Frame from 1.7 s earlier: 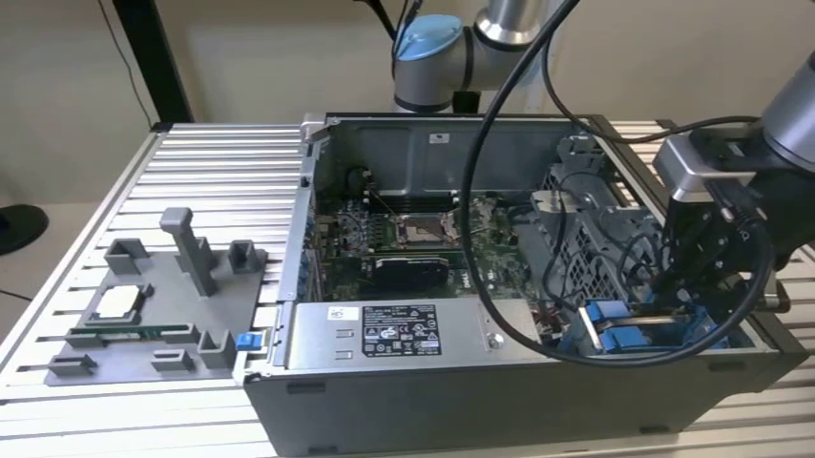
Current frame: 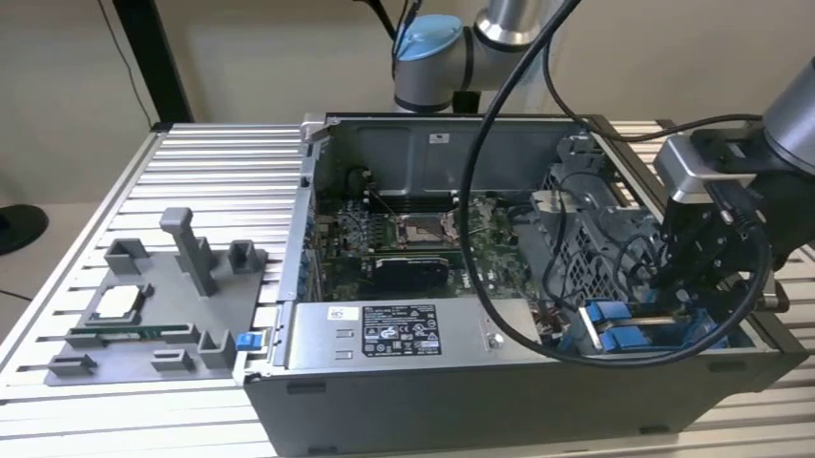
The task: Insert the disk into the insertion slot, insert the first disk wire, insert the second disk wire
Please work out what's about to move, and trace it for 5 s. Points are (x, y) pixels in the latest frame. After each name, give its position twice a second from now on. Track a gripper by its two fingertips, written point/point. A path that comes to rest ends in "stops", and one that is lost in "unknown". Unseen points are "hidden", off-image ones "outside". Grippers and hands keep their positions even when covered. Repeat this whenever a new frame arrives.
black disk wire: (634, 252) (636, 247) (638, 243) (639, 238) (643, 233) (642, 232) (635, 232) (625, 235) stops
gripper: (665, 292)/(665, 292) (668, 282)/(668, 282) (672, 272)/(672, 272) (680, 258)/(680, 258) (686, 241)/(686, 241) (676, 236)/(676, 236) (662, 238)/(662, 238) (647, 190)/(690, 273) (654, 186)/(698, 269) (668, 184)/(717, 267) (673, 185)/(724, 267)

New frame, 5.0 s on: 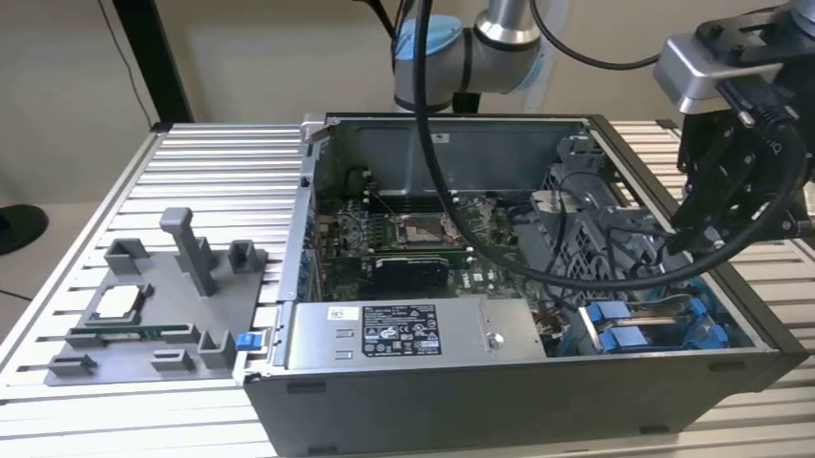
gripper: (673, 185)/(724, 267) (663, 190)/(713, 273) (660, 192)/(712, 274) (658, 194)/(712, 276) (656, 196)/(712, 277) (651, 199)/(707, 281) (652, 226)/(682, 271) (668, 258)/(668, 258) (673, 262)/(673, 262) (676, 266)/(676, 266) (667, 269)/(667, 269)

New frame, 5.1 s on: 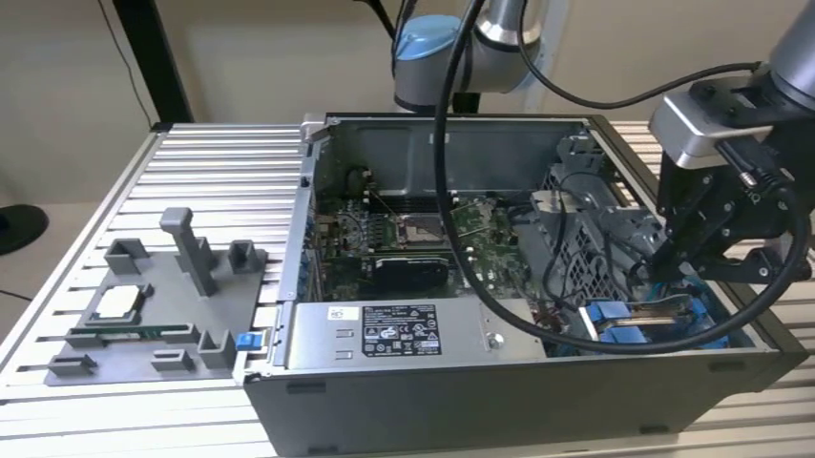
black disk wire: (619, 248) (616, 248) (616, 248) (620, 249) (625, 249) (632, 248) (637, 247) (639, 248) stops
gripper: (665, 269)/(665, 269) (662, 271)/(662, 271) (661, 273)/(661, 273) (663, 274)/(663, 274) (670, 278)/(670, 278) (675, 281)/(675, 281) (679, 284)/(679, 284) (682, 285)/(682, 285) stops

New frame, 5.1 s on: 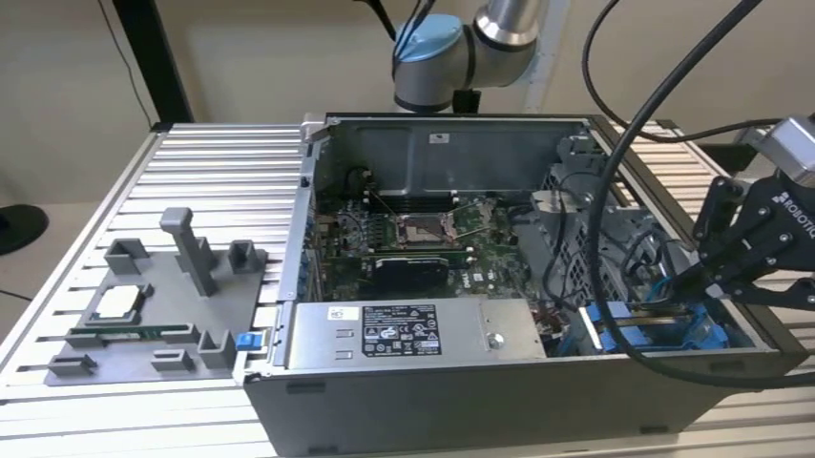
gripper: (684, 291)/(684, 291) (681, 292)/(681, 292) (679, 290)/(679, 290) (678, 292)/(678, 292) (677, 294)/(677, 294) (676, 295)/(676, 295) (675, 295)/(675, 295) (674, 297)/(674, 297) (673, 298)/(673, 298) (672, 299)/(672, 299) (667, 249)/(712, 330)

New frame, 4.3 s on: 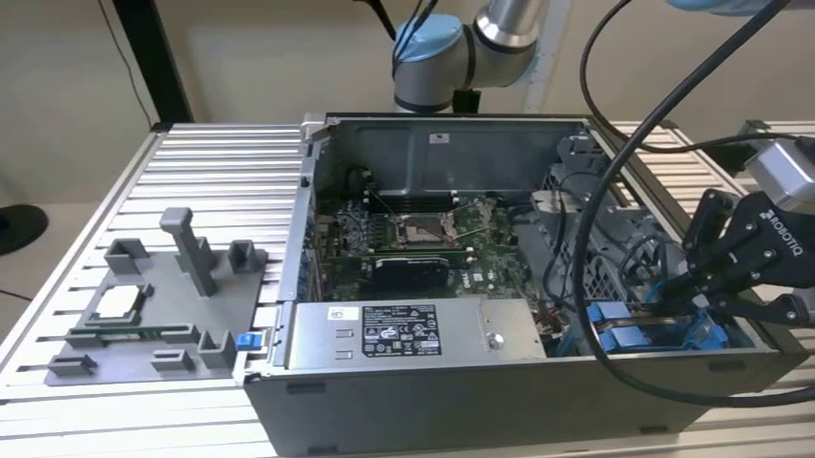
gripper: (672, 299)/(672, 299) (665, 252)/(709, 333) (671, 242)/(717, 324) (682, 226)/(732, 310) (692, 212)/(745, 296) (698, 211)/(754, 293) (700, 206)/(756, 286) (699, 207)/(756, 285) (696, 209)/(753, 287) stops

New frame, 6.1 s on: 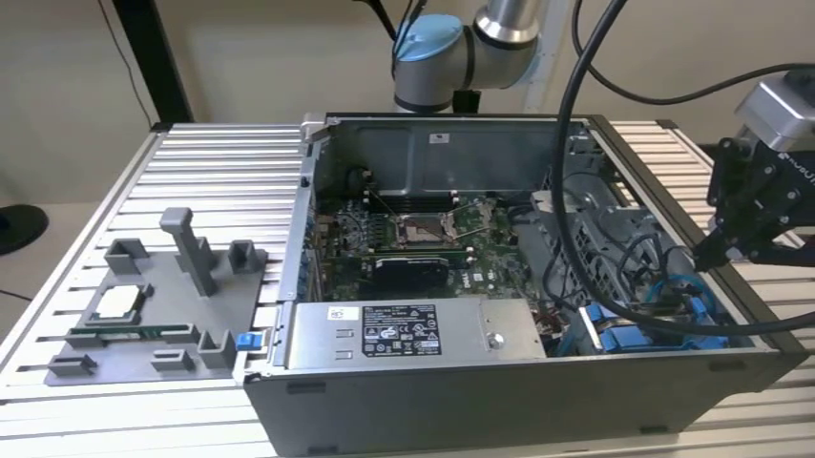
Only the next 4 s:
gripper: (707, 256)/(707, 256) (708, 257)/(708, 257) (713, 265)/(713, 265) (716, 271)/(716, 271) (715, 274)/(715, 274) (715, 274)/(715, 274) (694, 231)/(759, 306) stops

